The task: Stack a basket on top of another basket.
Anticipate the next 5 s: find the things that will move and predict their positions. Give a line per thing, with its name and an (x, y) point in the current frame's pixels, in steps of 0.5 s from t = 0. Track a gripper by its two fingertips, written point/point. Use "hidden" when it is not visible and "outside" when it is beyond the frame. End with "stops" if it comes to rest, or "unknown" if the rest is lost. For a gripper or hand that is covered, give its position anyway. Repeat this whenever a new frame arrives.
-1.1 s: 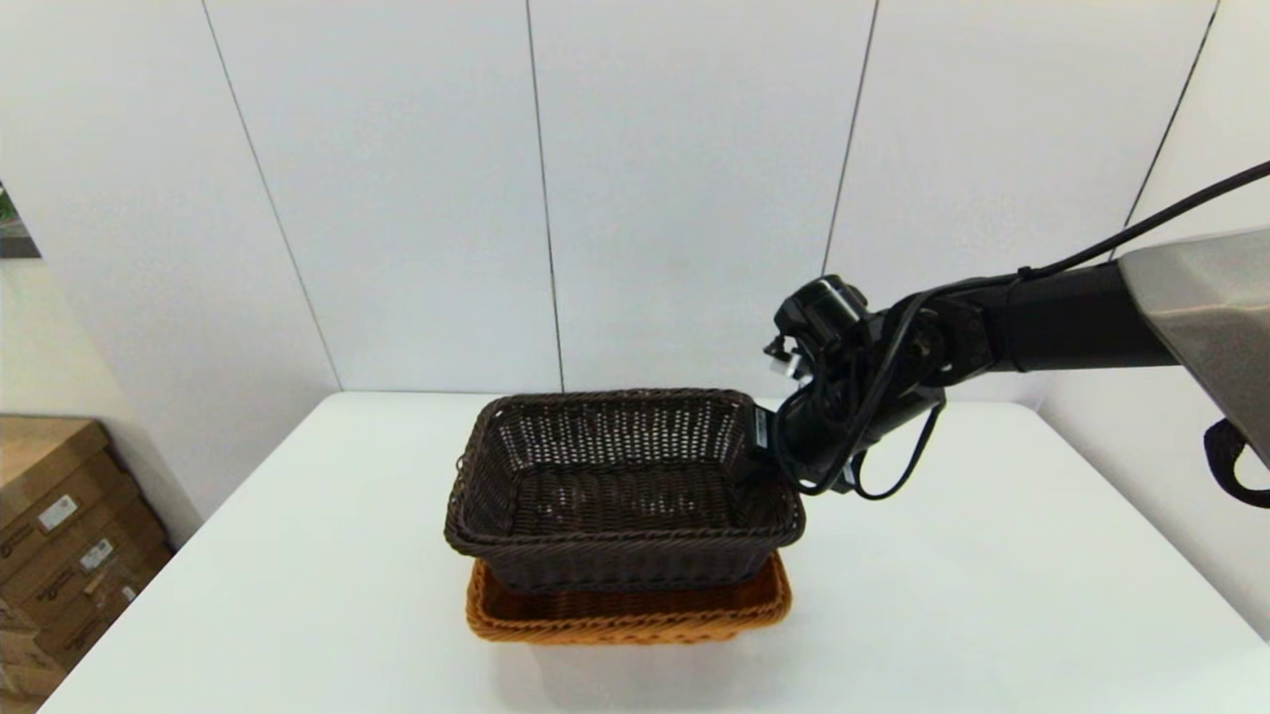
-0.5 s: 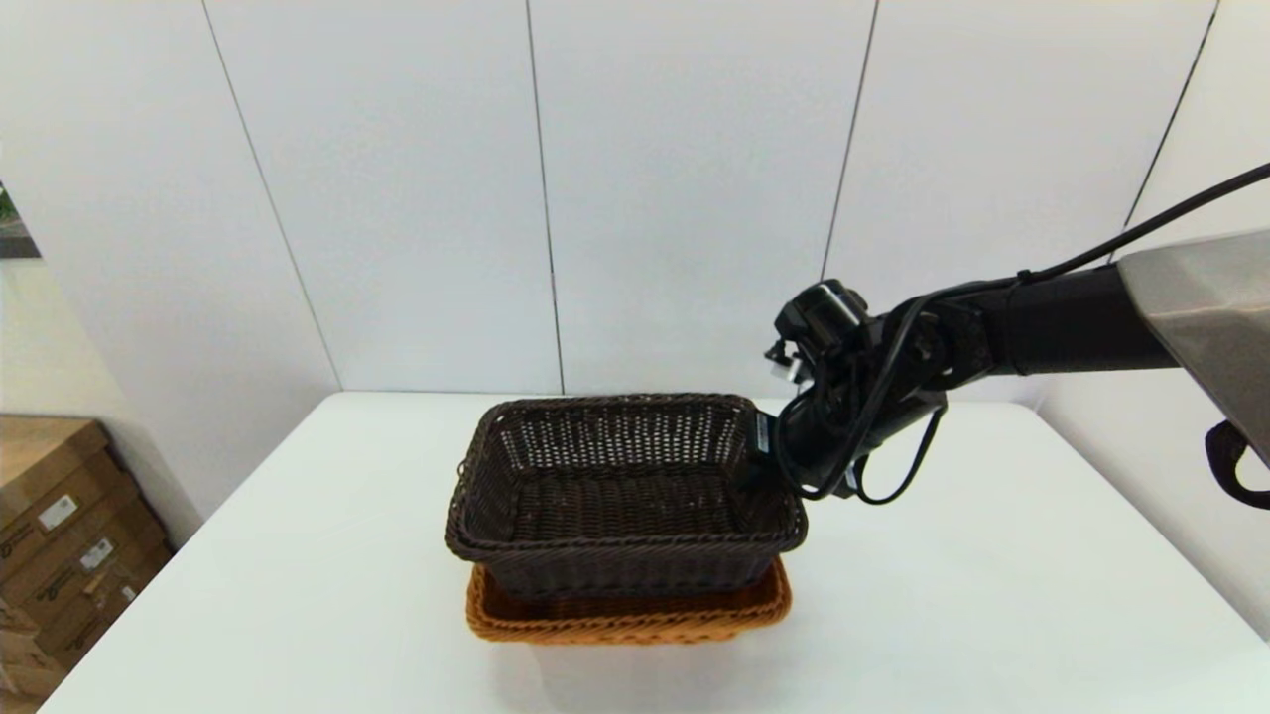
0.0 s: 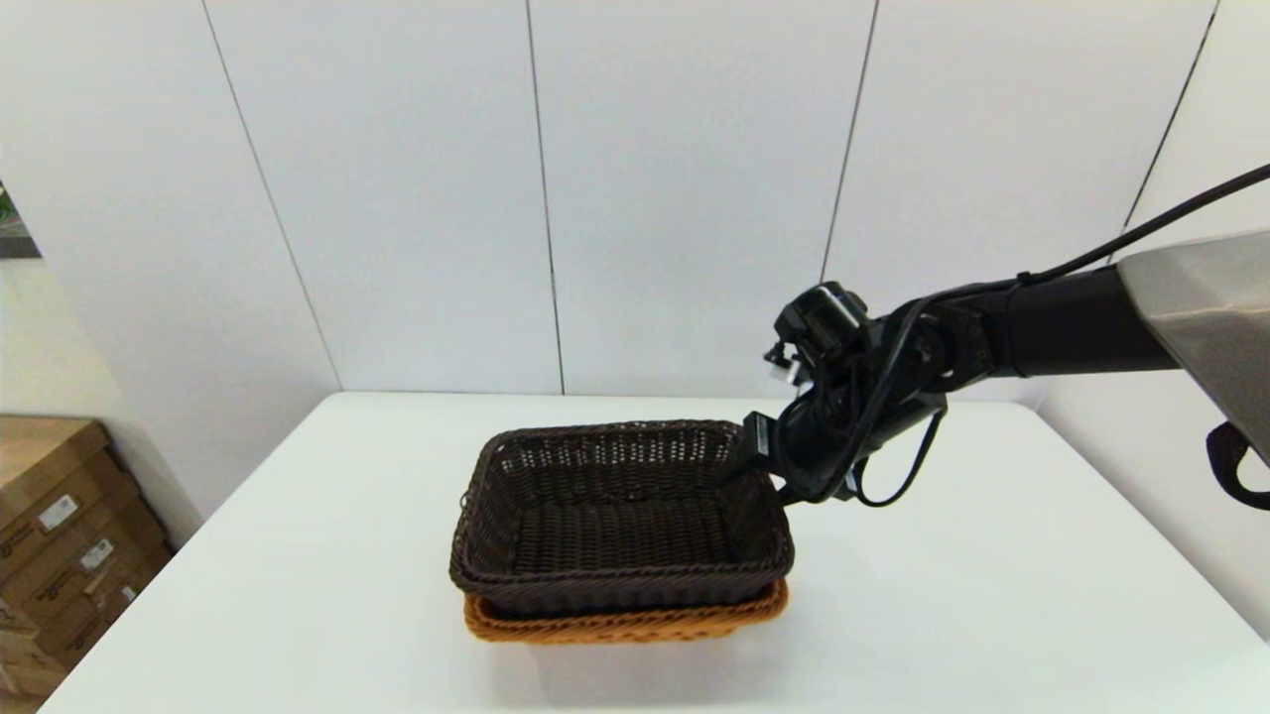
robot's right gripper: (726, 483)/(774, 500) (748, 414)/(814, 444) (872, 391)/(966, 432) (1105, 546)/(1214, 589) outside outside outside outside outside outside outside

